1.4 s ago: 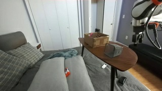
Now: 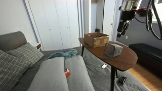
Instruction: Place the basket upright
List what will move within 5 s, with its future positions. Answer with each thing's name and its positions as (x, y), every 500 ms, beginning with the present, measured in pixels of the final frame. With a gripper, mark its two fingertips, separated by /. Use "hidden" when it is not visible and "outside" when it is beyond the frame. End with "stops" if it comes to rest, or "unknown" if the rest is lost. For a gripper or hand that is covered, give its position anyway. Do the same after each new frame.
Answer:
gray wire mesh basket: (113, 50) (113, 50) (113, 50) (114, 49) (114, 48) (116, 48) stops
gripper: (123, 35)/(119, 37) (117, 38)/(111, 41) (116, 42)/(110, 45) (113, 45)/(109, 48) (112, 45)/(111, 45) (115, 42)/(115, 42) (115, 39)/(114, 39) (116, 39)/(111, 41) (117, 38)/(111, 42) stops

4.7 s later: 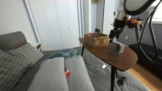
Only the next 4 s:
gray wire mesh basket: (116, 48) (116, 48) (116, 48) (116, 48) (115, 45) (117, 46) (118, 48) stops
gripper: (116, 38)/(111, 42) (116, 37)/(111, 42) (117, 40)/(113, 45) (116, 42)/(114, 45) (116, 41)/(116, 42) (119, 43)/(118, 43) (120, 45)/(117, 46) (120, 38)/(115, 41) (123, 29)/(117, 32)

